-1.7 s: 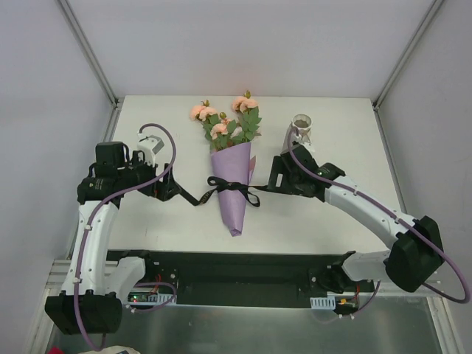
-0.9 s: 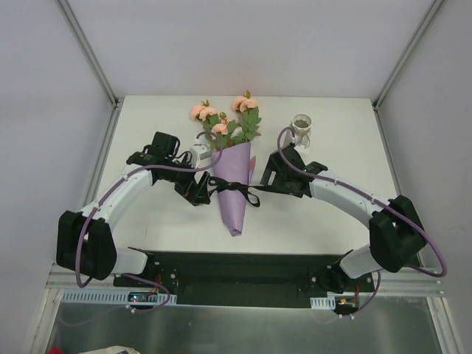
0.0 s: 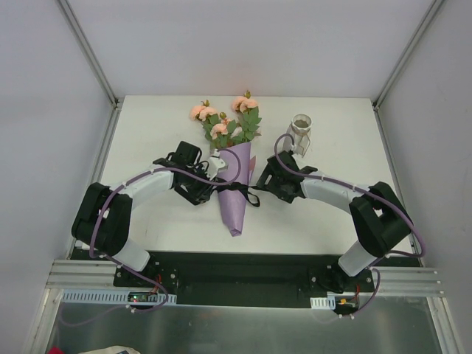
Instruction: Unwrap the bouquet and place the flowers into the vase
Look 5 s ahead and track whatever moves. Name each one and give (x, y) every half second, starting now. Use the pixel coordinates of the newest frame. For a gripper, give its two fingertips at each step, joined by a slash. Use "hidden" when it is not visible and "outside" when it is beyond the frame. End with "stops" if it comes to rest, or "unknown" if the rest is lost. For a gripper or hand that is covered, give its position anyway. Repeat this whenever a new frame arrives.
black ribbon: (229, 190) (229, 190) (230, 190) (232, 189) (235, 189) (241, 194) (247, 194) stops
robot's left gripper: (207, 194)/(209, 198) (207, 197)/(209, 200) (207, 197)/(208, 199) (206, 195)/(207, 197) (175, 176)/(176, 177) (122, 171)/(149, 177) (124, 174)/(151, 180) (134, 178)/(160, 184) (138, 182)/(163, 188) stops
robot's right gripper: (260, 185)/(279, 196) (261, 179)/(278, 192) (253, 181)/(265, 192) (261, 184)/(261, 184) (301, 173)/(301, 174) (338, 174)/(354, 189) (257, 202)/(281, 186) (229, 235)/(237, 210) (225, 232)/(232, 208) (228, 226)/(234, 202) (225, 211)/(231, 194)

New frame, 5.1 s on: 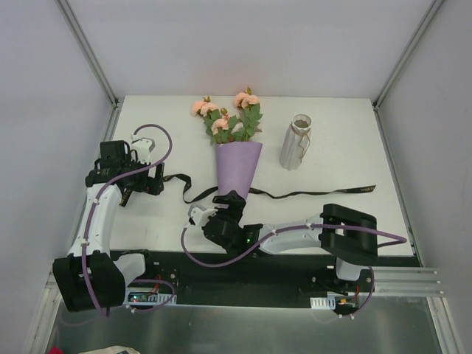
purple and pink wrapping paper: (237, 181) (235, 181) (234, 181) (235, 181) (234, 180) (235, 178) (236, 177) (236, 177) (245, 180) (257, 183) (262, 188)
robot's left gripper: (138, 181)/(163, 187) (137, 180)/(162, 186) (138, 180)/(163, 186) (139, 179)/(164, 186) (139, 180)/(164, 186) (139, 177)/(164, 184) (144, 172)/(168, 180) (144, 172)/(168, 180) (144, 173)/(168, 181) (170, 175)/(191, 189) (208, 172)/(224, 193)
robot's right gripper: (224, 207)/(232, 191) (235, 201)/(252, 186) (223, 214)/(237, 192) (223, 204)/(234, 184) (219, 190)/(227, 178) (237, 184)/(251, 174) (233, 186)/(257, 172) (220, 187)/(234, 170) (238, 175)/(255, 161) (265, 182)/(288, 174) (285, 195)/(315, 199)

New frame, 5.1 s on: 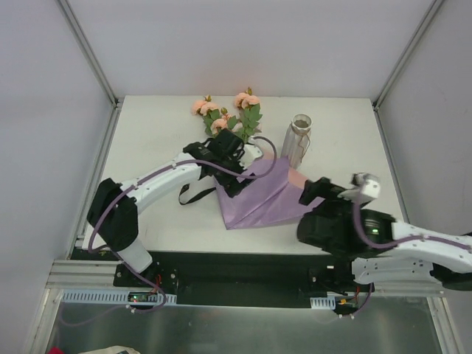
purple and pink wrapping paper: (263, 189) (263, 189) (261, 188) (261, 188) (251, 188) (241, 190) (237, 192) stops
robot's left gripper: (225, 171)/(239, 193) (261, 185)/(270, 209) (261, 178)/(264, 192) (245, 160)/(250, 170) (182, 165)/(193, 177) (158, 179)/(176, 200) (186, 164)/(201, 192) (207, 154)/(222, 172) (210, 158)/(222, 166) (206, 157)/(220, 167) (211, 172)/(212, 173)
robot's right gripper: (308, 180)/(336, 190) (341, 169)/(364, 183) (343, 169)/(366, 183) (341, 169)/(365, 183) (333, 170)/(359, 183) (324, 169)/(352, 180) (311, 171)/(342, 180) (307, 171)/(339, 180) (306, 173)/(336, 182) (303, 180)/(335, 183) (271, 166)/(298, 160)

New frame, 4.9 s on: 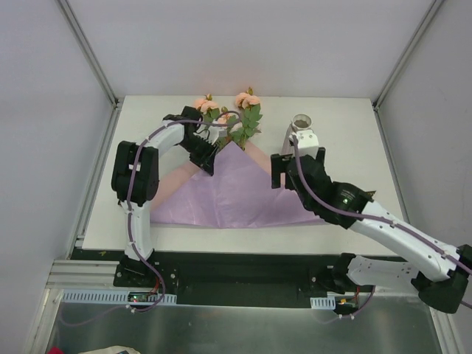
purple and pink wrapping paper: (234, 193) (234, 188) (234, 197) (231, 208) (227, 222) (225, 229) stops
long peach rose stem with two blooms: (243, 144) (243, 144) (243, 144) (243, 144) (243, 144) (243, 144) (243, 144) (244, 144) (245, 144) (244, 127) (257, 68)
robot's left gripper: (210, 172)/(213, 173) (216, 160)/(216, 161) (213, 212)/(212, 214) (210, 212)/(198, 242) (201, 183)/(203, 214) (173, 180)/(189, 190) (170, 184)/(187, 193) (165, 181)/(183, 191) stops
robot's right gripper: (276, 168)/(304, 164) (272, 142)/(299, 136) (258, 146)/(280, 139) (242, 220)/(259, 207) (236, 186)/(256, 176) (239, 163)/(254, 159) (237, 159)/(251, 157) (237, 161)/(248, 160) (239, 157)/(244, 156) (246, 151)/(246, 151) (254, 100)/(255, 100)

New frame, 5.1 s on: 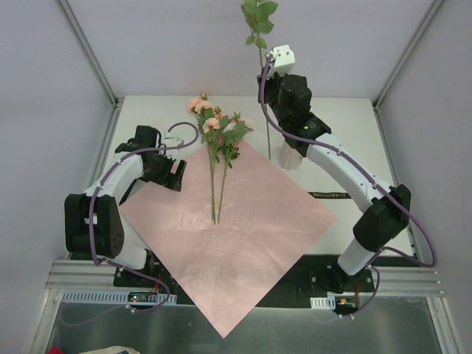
long peach rose stem with two blooms: (262, 48) (282, 44) (303, 39) (304, 59) (294, 63) (285, 63) stops
pale pink rose stem: (231, 159) (231, 159) (231, 159) (231, 159) (231, 159) (231, 159) (231, 159) (232, 158) (234, 157) (246, 153) (238, 97)
robot's right gripper: (260, 76)/(261, 76) (305, 30)/(306, 30) (314, 46)/(315, 46) (294, 74)/(322, 73) (264, 101)/(292, 95) (230, 147)/(253, 139) (220, 158)/(239, 153) (225, 163)/(240, 159) (231, 159)/(234, 158) (245, 153)/(245, 153) (232, 112)/(232, 112)

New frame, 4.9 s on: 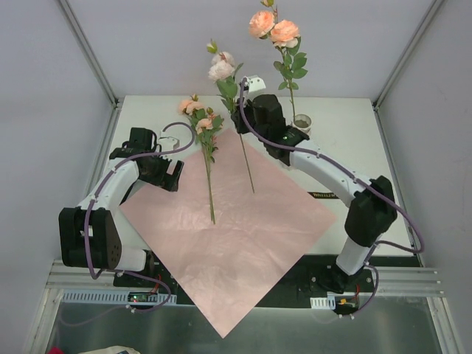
pale pink rose stem: (233, 105) (268, 48) (337, 44) (329, 55) (316, 84) (316, 89) stops
short peach rose stem with bud: (209, 156) (209, 156) (209, 156) (209, 156) (209, 156) (209, 156) (209, 156) (209, 156) (217, 154) (218, 155) (218, 141)
robot's left gripper: (155, 179)/(177, 189) (152, 176)/(175, 184) (151, 176)/(174, 183) (151, 176)/(174, 183) (150, 174)/(173, 182) (146, 172)/(169, 179) (139, 173)/(162, 179) (139, 173)/(162, 179) (140, 176)/(163, 182) stops
robot's right gripper: (233, 116)/(233, 115) (269, 66)/(269, 66) (337, 40)/(338, 40) (323, 61)/(324, 61) (295, 82)/(324, 85) (223, 114)/(251, 104) (211, 158)/(230, 150) (206, 158)/(222, 153) (214, 160)/(220, 159) (214, 160)/(221, 159) (220, 156)/(220, 156)

